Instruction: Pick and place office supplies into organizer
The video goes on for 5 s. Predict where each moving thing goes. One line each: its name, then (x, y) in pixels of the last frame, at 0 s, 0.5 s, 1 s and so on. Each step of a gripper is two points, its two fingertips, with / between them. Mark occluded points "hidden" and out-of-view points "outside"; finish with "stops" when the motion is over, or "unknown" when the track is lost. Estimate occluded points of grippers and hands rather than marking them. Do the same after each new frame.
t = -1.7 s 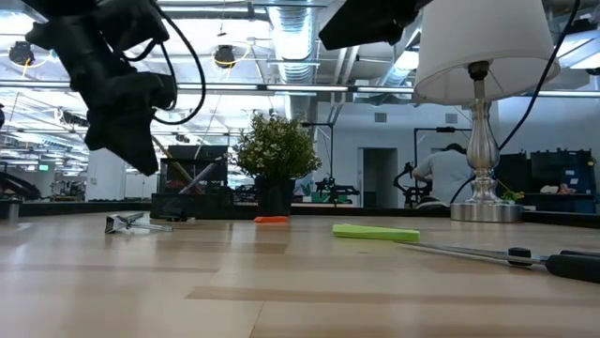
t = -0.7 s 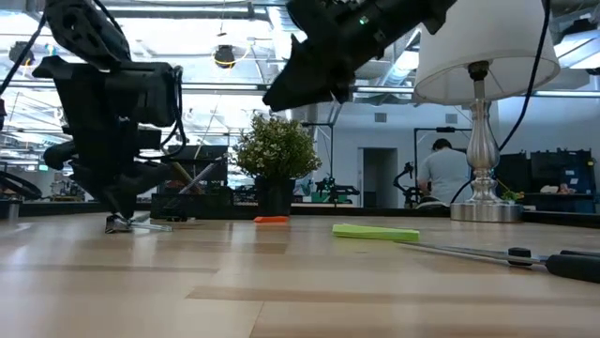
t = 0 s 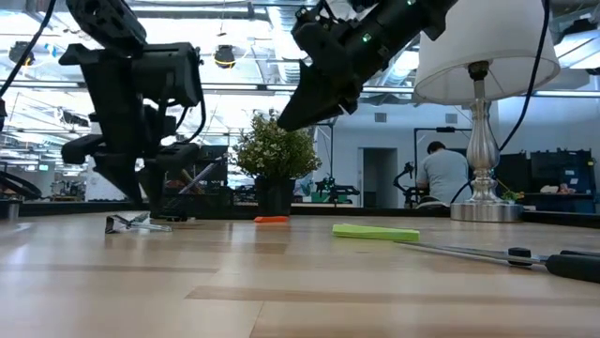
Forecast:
black mesh desk organizer: (193, 194) (193, 194) (193, 194) (193, 194) (211, 195) (240, 196) (270, 197) (276, 197) stops
pale green pen: (137, 218) (137, 218) (137, 218) (127, 217) (119, 214) (115, 210) (111, 206) (161, 147) (215, 94) (230, 123) (235, 141)
robot's left gripper: (140, 203)/(156, 205) (142, 206)/(159, 206) (113, 221)/(130, 222) (95, 222)/(113, 222) (95, 228)/(113, 229) (98, 231)/(110, 233) (91, 217)/(93, 217) (122, 137)/(122, 137) (168, 66)/(169, 66) (207, 102)/(207, 102) (233, 113)/(233, 113)
robot's right gripper: (281, 126)/(287, 129) (287, 134)/(292, 136) (288, 135)/(293, 138) (293, 141)/(298, 142) (293, 142)/(298, 144) (297, 147)/(302, 148) stops

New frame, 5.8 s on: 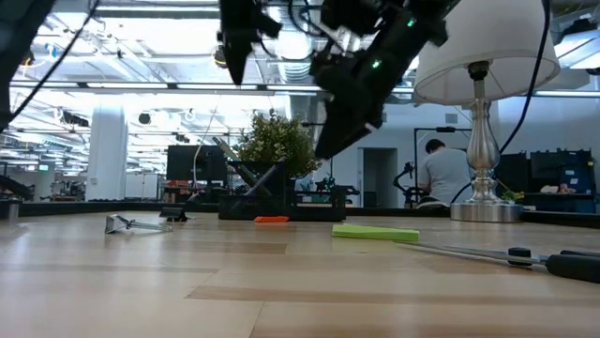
robot's left gripper: (235, 86)/(236, 87) (159, 64)/(164, 66) (152, 150)/(160, 149) (158, 183)/(166, 182) (179, 185)/(192, 182) (166, 194)/(183, 190) (173, 192)/(189, 186) (170, 195)/(187, 189) (185, 185)/(200, 180) (177, 191)/(193, 185) (171, 209)/(190, 206)
robot's right gripper: (316, 156)/(321, 157) (339, 95)/(344, 100) (353, 113)/(358, 119) (346, 118)/(352, 123) (338, 117)/(342, 120) (349, 141)/(354, 141) stops

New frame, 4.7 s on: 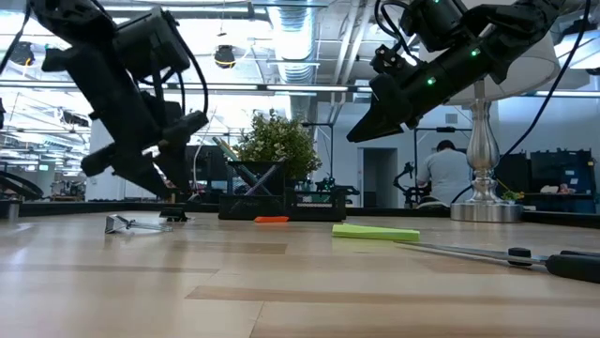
black binder clip: (174, 215) (180, 215) (180, 215) (180, 215) (180, 215) (180, 215) (182, 215) (192, 208) (214, 192) (236, 175) (249, 184)
robot's left gripper: (171, 198)/(188, 194) (168, 200)/(195, 196) (154, 209)/(201, 203) (158, 220)/(208, 225) (153, 219)/(204, 222) (154, 221)/(203, 224) (164, 224)/(192, 226) (172, 223)/(189, 224) (186, 205)/(202, 208) (214, 172)/(230, 174) (241, 177)/(257, 178)

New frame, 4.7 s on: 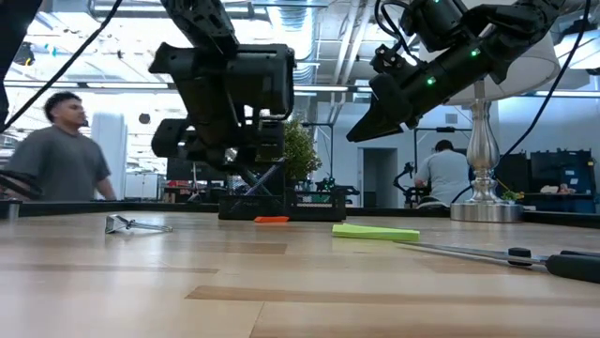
black binder clip: (245, 168) (247, 195) (245, 210) stops
robot's left gripper: (225, 171)/(240, 172) (237, 179)/(259, 181) (230, 180)/(267, 183) (198, 166)/(233, 184) (165, 151)/(193, 175) (169, 170)/(199, 189) (184, 154)/(199, 183) (164, 103)/(185, 112) (163, 138)/(157, 119) (155, 173)/(155, 169) (156, 175)/(160, 169)

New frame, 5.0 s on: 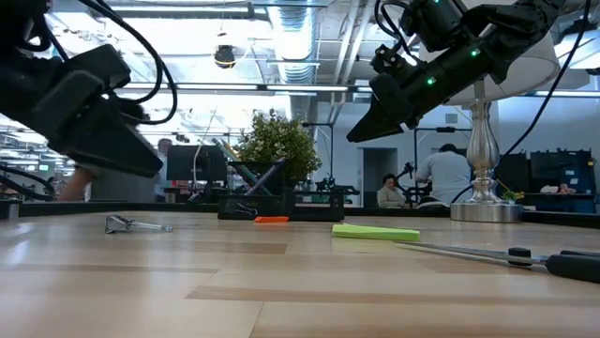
silver binder clip: (132, 223) (132, 223) (132, 223) (132, 223) (132, 223) (132, 223) (154, 213) (210, 187) (244, 178) (247, 192) (250, 206)
robot's left gripper: (156, 175)/(160, 169) (158, 175)/(163, 171) (163, 194)/(153, 199) (144, 202)/(125, 207) (139, 222)/(132, 235) (132, 238)/(129, 251) (145, 236)/(147, 239) (205, 167)/(213, 168) (239, 176)/(246, 176) (255, 173)/(265, 170) (256, 179)/(266, 176)

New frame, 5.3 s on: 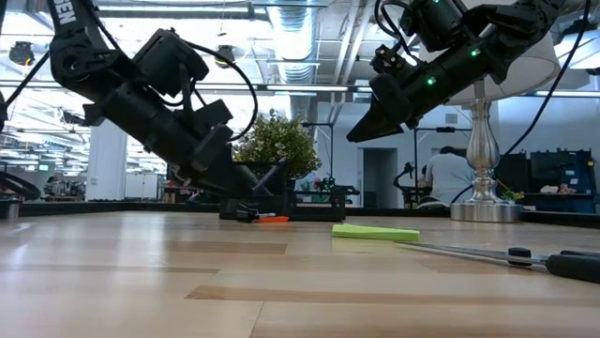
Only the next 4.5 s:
silver binder clip: (252, 215) (253, 215) (256, 215) (259, 212) (258, 196) (258, 179) (260, 184) (262, 189) (261, 195) (259, 202)
robot's left gripper: (243, 197)/(253, 195) (243, 198)/(253, 196) (250, 223)/(262, 223) (254, 225)/(262, 226) (270, 176)/(278, 174) (250, 182)/(258, 183) (245, 181)/(261, 184) (253, 185)/(266, 185) (260, 193)/(266, 191) (239, 209)/(247, 212)

